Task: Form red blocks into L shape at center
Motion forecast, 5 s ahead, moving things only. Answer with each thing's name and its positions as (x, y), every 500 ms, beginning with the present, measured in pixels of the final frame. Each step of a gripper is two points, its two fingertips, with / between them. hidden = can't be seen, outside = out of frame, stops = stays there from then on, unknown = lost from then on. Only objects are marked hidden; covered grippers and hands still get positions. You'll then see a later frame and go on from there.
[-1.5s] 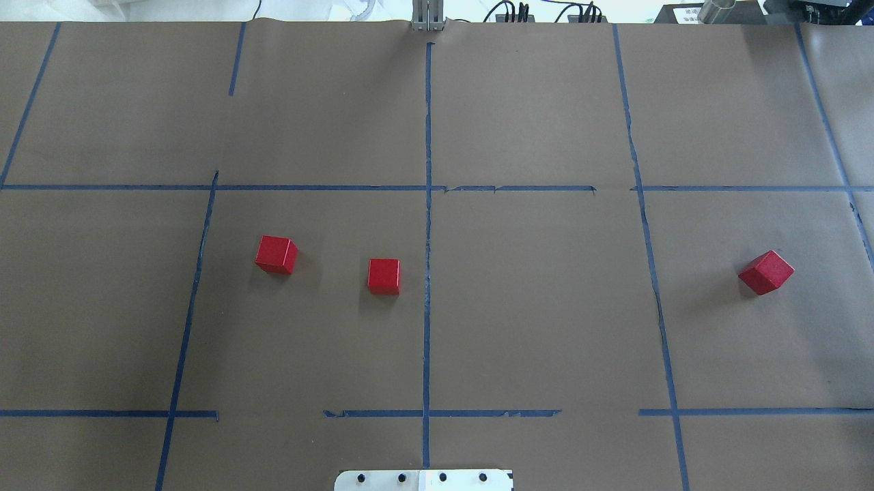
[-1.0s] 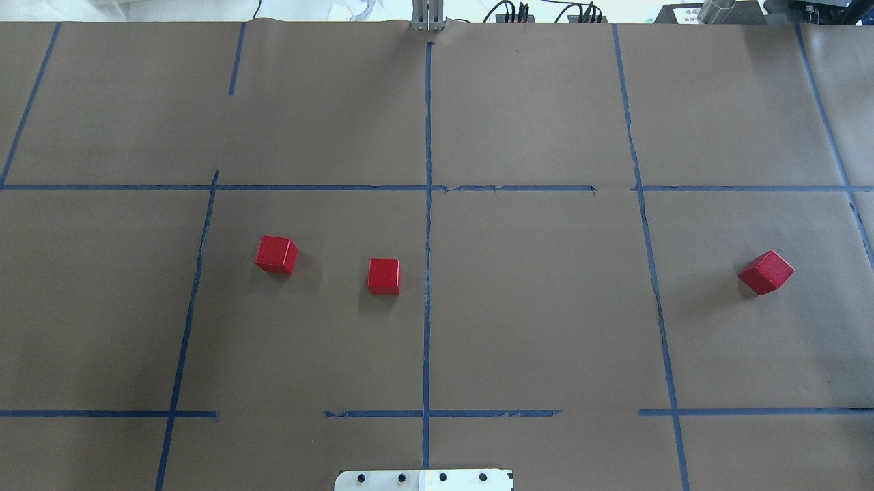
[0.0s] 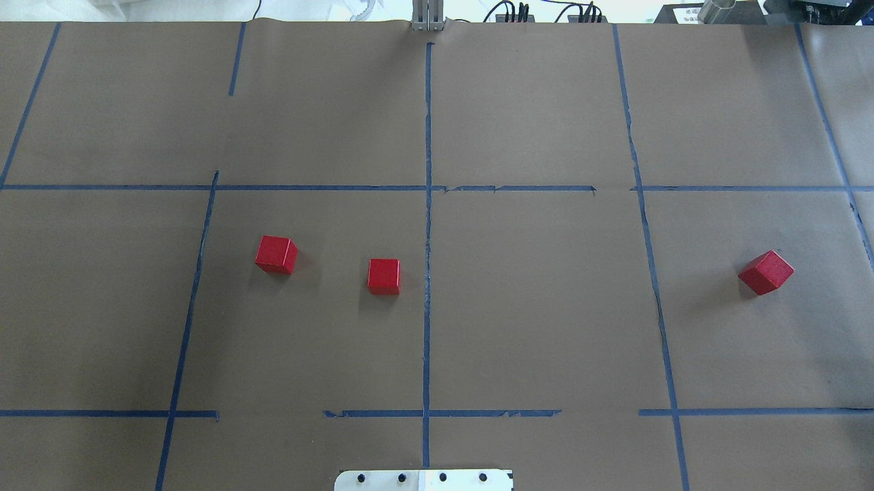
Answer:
red cube: (766, 273) (766, 273) (766, 273) (766, 273) (766, 273) (766, 273) (766, 273) (763, 273) (752, 270) (642, 268) (540, 269)
robot's right gripper: outside outside outside (845, 261)/outside (793, 274)/(831, 244) (769, 278)/(805, 248) (764, 287)/(798, 257) (751, 286)/(783, 258) (745, 277)/(764, 259) (640, 261)/(665, 250) (505, 265)/(535, 263)

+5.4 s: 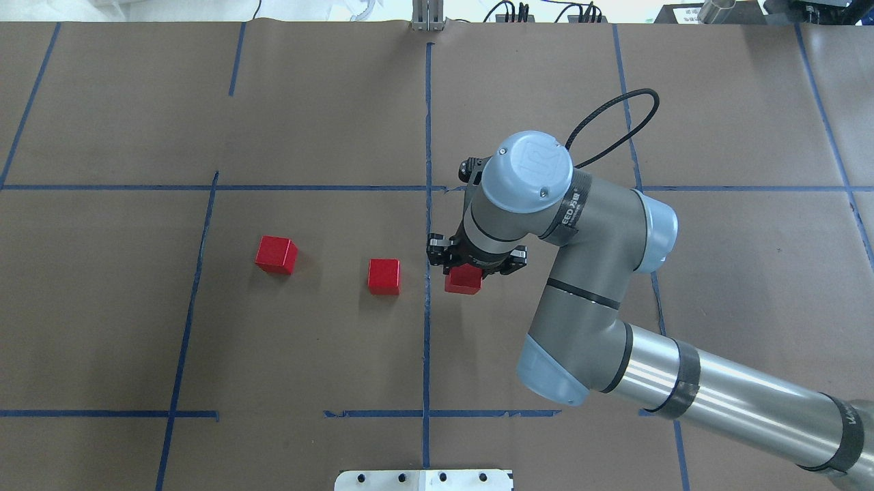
red cube: (463, 278) (438, 301) (432, 315) stops
robot's left gripper: outside outside outside outside outside outside outside outside outside (95, 191)/(147, 195) (264, 255)/(321, 260)
robot's right gripper: (454, 270)/(485, 273) (429, 292)/(459, 296) (418, 310)/(449, 314) (412, 315)/(442, 318) (414, 315)/(444, 316) (416, 316)/(446, 316) (403, 315)/(453, 315) (408, 276)/(464, 280) (477, 227)/(537, 235) (565, 201)/(624, 205) (632, 200)/(689, 199)

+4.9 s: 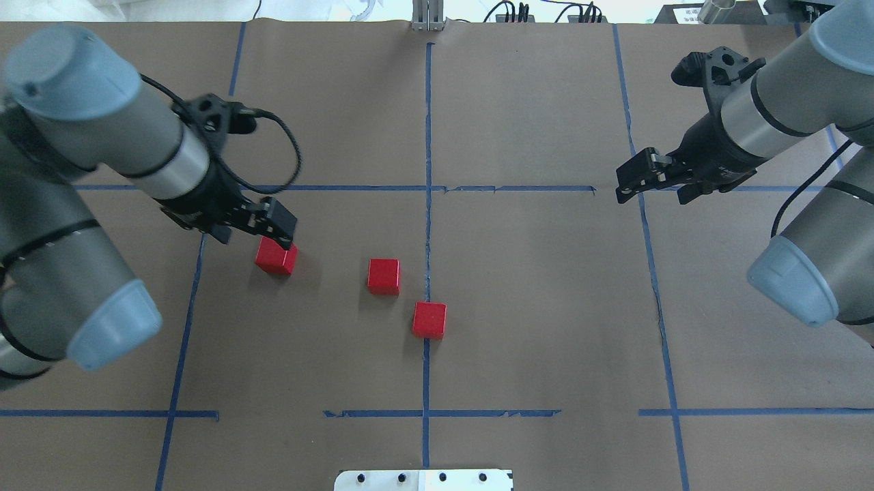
red cube: (384, 276) (384, 276) (384, 276) (384, 276) (387, 274) (400, 268) (418, 268) (426, 281) (427, 286) stops
robot's left gripper: (228, 237)/(285, 242) (321, 276)/(377, 277) (352, 278)/(404, 277) (360, 278)/(410, 276) (369, 280)/(409, 277) (394, 265)/(424, 263) (409, 278)/(439, 275) (412, 286)/(442, 284) (413, 290)/(443, 288) stops
robot's right gripper: (618, 199)/(675, 199) (648, 204)/(704, 202) (650, 205)/(706, 203) stops

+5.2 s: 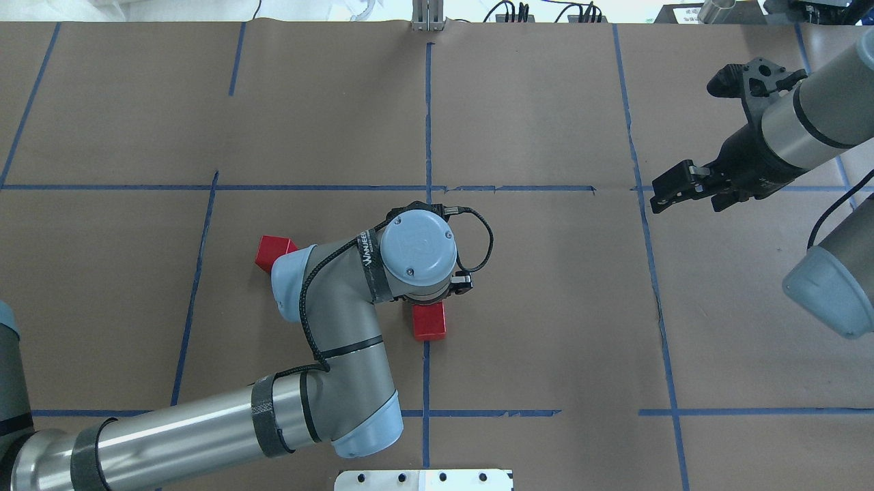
red cube: (276, 255) (276, 255) (276, 255) (276, 255) (276, 255) (276, 255) (276, 255) (276, 255) (276, 255) (276, 255) (308, 256)
robot's left gripper: (413, 296)/(444, 292) (410, 297)/(450, 293) (404, 285)/(455, 279) (344, 259)/(396, 257) (277, 237)/(328, 244) (244, 229)/(294, 238) (237, 236)/(287, 246) (242, 240)/(291, 249) (249, 246)/(298, 254) (259, 251)/(297, 257) (294, 249)/(323, 255)

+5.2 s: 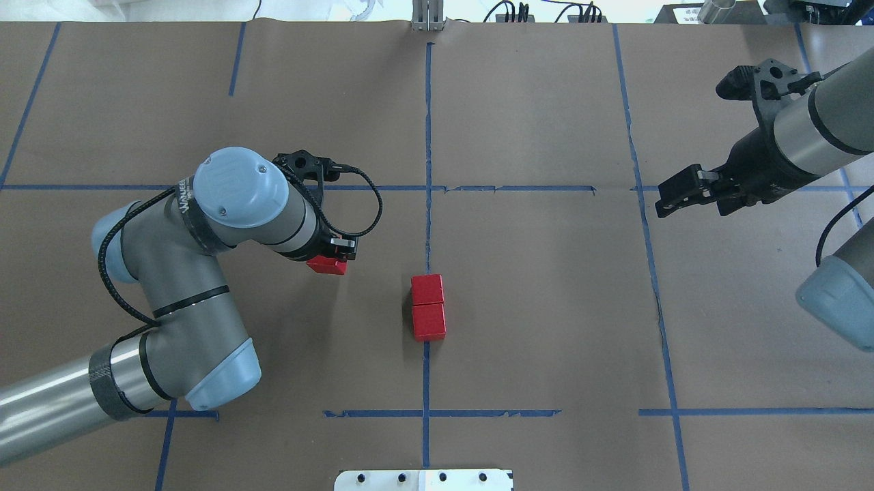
red cube: (328, 256) (348, 269) (359, 276) (369, 284) (379, 292) (384, 291) (388, 291) (391, 293) stops
robot's left gripper: (313, 253)/(344, 256) (338, 279)/(367, 265) (352, 302)/(369, 274) (364, 306)/(372, 275) (377, 310)/(380, 278) (388, 308)/(388, 277) (388, 308)/(388, 277) (391, 313)/(391, 282) stops

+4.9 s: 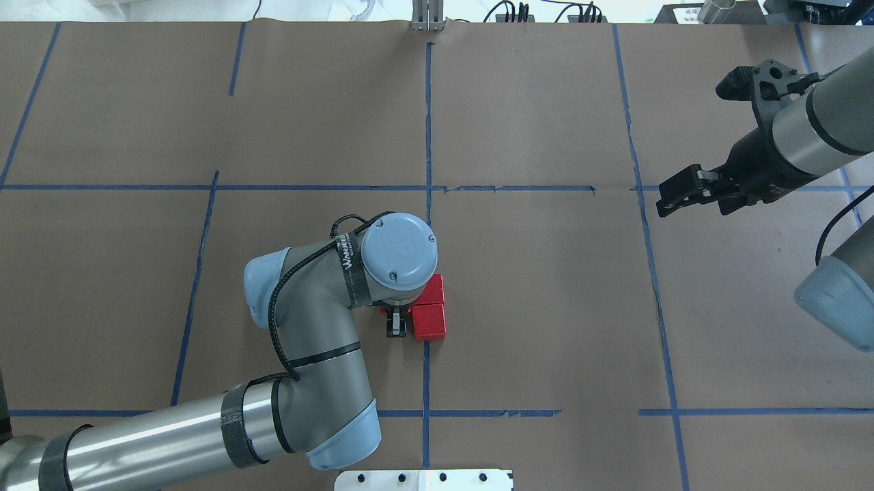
robot's left gripper: (397, 314)/(397, 284) (396, 314)/(397, 284) (396, 312)/(396, 282) (395, 307)/(396, 272) (395, 314)/(399, 263) (383, 318)/(394, 264) (316, 311)/(350, 259) (210, 283)/(266, 248) (91, 234)/(160, 219) outside/(36, 182) outside
robot's right gripper: (661, 212)/(718, 209) (661, 212)/(718, 209) (661, 212)/(718, 209) (660, 212)/(718, 209) (660, 212)/(718, 210) (662, 212)/(720, 209) (710, 204)/(769, 205) (787, 190)/(849, 194) outside outside outside

